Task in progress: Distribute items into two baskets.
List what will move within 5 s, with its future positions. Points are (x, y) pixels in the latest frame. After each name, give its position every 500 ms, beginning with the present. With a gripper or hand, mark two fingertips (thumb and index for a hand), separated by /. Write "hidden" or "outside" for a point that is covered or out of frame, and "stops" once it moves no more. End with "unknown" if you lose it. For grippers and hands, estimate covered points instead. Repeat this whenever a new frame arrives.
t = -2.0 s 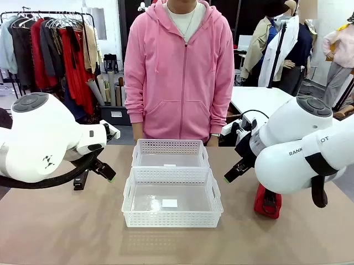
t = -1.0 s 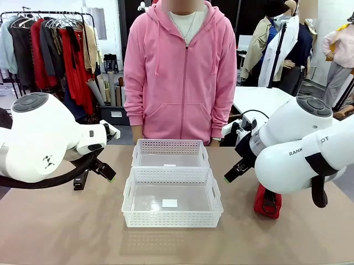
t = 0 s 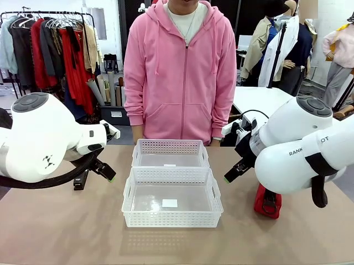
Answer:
hand on the left: (141, 152)/(138, 158) (141, 151)/(138, 157) (141, 150)/(138, 156) (141, 150)/(138, 156) (142, 150)/(139, 156) (141, 149)/(139, 155) (140, 149)/(137, 155) (136, 148)/(133, 154) (135, 147)/(131, 154) (134, 146)/(130, 154) (129, 151)/(126, 158)
hand on the right: (209, 160)/(212, 167) (207, 159)/(210, 165) (206, 158)/(209, 165) (206, 158)/(209, 164) (205, 154)/(208, 160) (206, 139)/(211, 146) (229, 137)/(247, 145) (234, 145)/(255, 154) (233, 146)/(255, 153) (232, 144)/(254, 150) (235, 148)/(257, 155)
robot's left gripper: (111, 180)/(93, 168) (108, 170)/(89, 159) (79, 140)/(60, 134) (53, 118)/(35, 115) (24, 110)/(5, 108) (25, 111)/(6, 109) (15, 118)/outside outside outside outside outside
robot's right gripper: (243, 168)/(226, 180) (245, 154)/(227, 165) (271, 131)/(253, 135) (306, 122)/(288, 123) outside/(337, 100) outside/(336, 103) outside outside outside outside outside

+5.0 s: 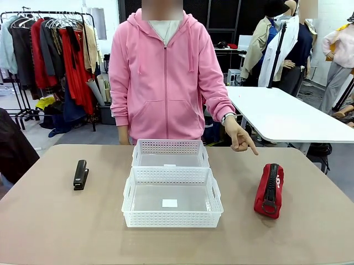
hand on the left: (129, 151)/(126, 158) (129, 151)/(126, 157) (136, 150)/(133, 156) (138, 149)/(135, 155) stops
hand on the right: (235, 148)/(257, 155) (235, 146)/(258, 153) (237, 147)/(259, 155) (238, 147)/(260, 155) (238, 147)/(261, 156) (237, 147)/(259, 156) (237, 147)/(258, 156) (235, 149)/(256, 158) (234, 150)/(254, 160) (233, 151)/(253, 160) (230, 149)/(247, 158)
robot's right gripper: outside outside outside (336, 153)/(325, 137) (311, 155)/(296, 138) (301, 158)/(281, 140) (294, 163)/(273, 146) (289, 174)/(266, 160) (291, 181)/(266, 170) (287, 186)/(262, 176) (284, 190)/(259, 181)

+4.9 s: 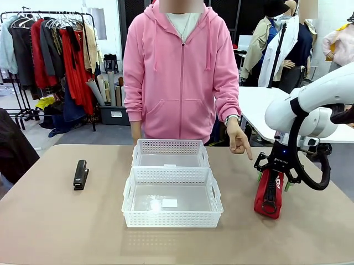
red zippered pouch: (269, 191) (269, 191) (269, 191) (269, 191) (267, 193) (267, 192) (271, 190) (294, 181) (311, 165) (322, 147) (326, 137)
hand on the left: (140, 149)/(137, 155) (139, 149)/(137, 155) (138, 149)/(136, 156) (140, 149)/(137, 155) (143, 147)/(141, 154) stops
hand on the right: (232, 150)/(251, 160) (222, 146)/(232, 150) (207, 150)/(212, 157) (206, 155)/(210, 161) stops
robot's right gripper: (285, 190)/(260, 180) (283, 191)/(258, 181) (283, 191)/(258, 181) (280, 191)/(259, 183) (270, 191)/(262, 188) (269, 190)/(267, 190) (269, 190)/(267, 190) (287, 188)/(285, 188) (306, 159)/(304, 159) (315, 145)/(313, 146) (320, 136)/(319, 137)

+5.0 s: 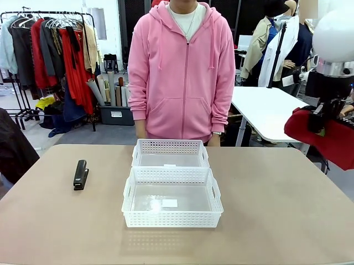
red zippered pouch: (326, 137) (325, 137) (325, 136) (325, 136) (325, 136) (325, 136) (325, 136) (325, 136) (325, 136) (317, 137) (293, 141)
hand on the left: (145, 147)/(143, 154) (143, 147)/(140, 154) (142, 148)/(139, 154) (143, 146)/(140, 153) (148, 143)/(150, 142) (166, 103)/(171, 103) (172, 119)/(179, 114) (173, 131)/(179, 124) (175, 130)/(180, 122) (174, 131)/(180, 123) (174, 134)/(180, 126)
hand on the right: (207, 155)/(210, 162) (206, 155)/(209, 162) (206, 156)/(209, 162) (205, 156)/(208, 163) (205, 156)/(207, 163) (203, 156)/(206, 162) (201, 155)/(204, 161) (200, 155)/(203, 161) (200, 155)/(203, 162) stops
robot's right gripper: (320, 136)/(319, 137) (319, 136)/(318, 137) (319, 137)/(318, 137) (319, 137)/(318, 137) (319, 137)/(318, 137) (319, 137)/(318, 137) (319, 137)/(318, 137) (319, 137)/(318, 137) (319, 137)/(318, 137) (313, 137)/(312, 138) (283, 142)/(282, 142)

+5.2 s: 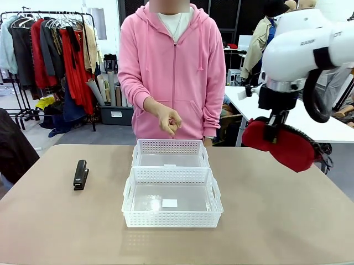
red zippered pouch: (281, 144) (261, 145) (246, 145) (233, 144) (224, 143) (241, 139) (301, 140) (304, 141) stops
hand on the left: (174, 135)/(180, 127) (175, 136)/(182, 129) (177, 122)/(180, 114) (179, 99)/(177, 90) (196, 61)/(181, 39) (196, 55)/(179, 32) (193, 60)/(177, 38) (192, 61)/(176, 39) (194, 62)/(179, 40) (187, 88)/(175, 80) (180, 115)/(171, 119)
robot's right gripper: (271, 144)/(271, 145) (252, 146)/(251, 146) (238, 144)/(237, 145) (227, 145)/(227, 146) (218, 143)/(218, 144) (233, 140)/(232, 141) (289, 141)/(289, 142) (293, 143)/(292, 144) stops

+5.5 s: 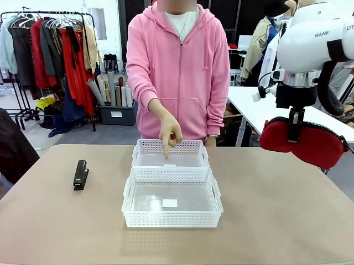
red zippered pouch: (303, 142) (288, 144) (269, 155) (247, 165) (223, 175) (197, 179) (183, 182) (179, 184) (178, 187) (179, 191) (179, 194)
hand on the left: (173, 141)/(166, 158) (173, 140)/(168, 157) (172, 140)/(167, 157) (173, 140)/(168, 157) (175, 141)/(170, 157) (175, 141)/(169, 157) (174, 141)/(168, 157) (170, 133)/(168, 145) (164, 133)/(163, 142) (156, 141)/(153, 148) (149, 147)/(146, 153)
hand on the right: (205, 156)/(207, 163) (202, 155)/(205, 161) (202, 155)/(205, 162) (205, 156)/(208, 162) (210, 156)/(213, 163) (213, 157)/(215, 164) stops
robot's right gripper: (292, 143)/(292, 144) (279, 146)/(278, 146) (259, 157)/(259, 158) (237, 165)/(237, 167) (215, 178)/(215, 179) (191, 180)/(191, 181) (176, 185)/(176, 186) (173, 186)/(173, 187) (171, 192)/(171, 194) (174, 196)/(174, 198) (174, 194)/(174, 199)

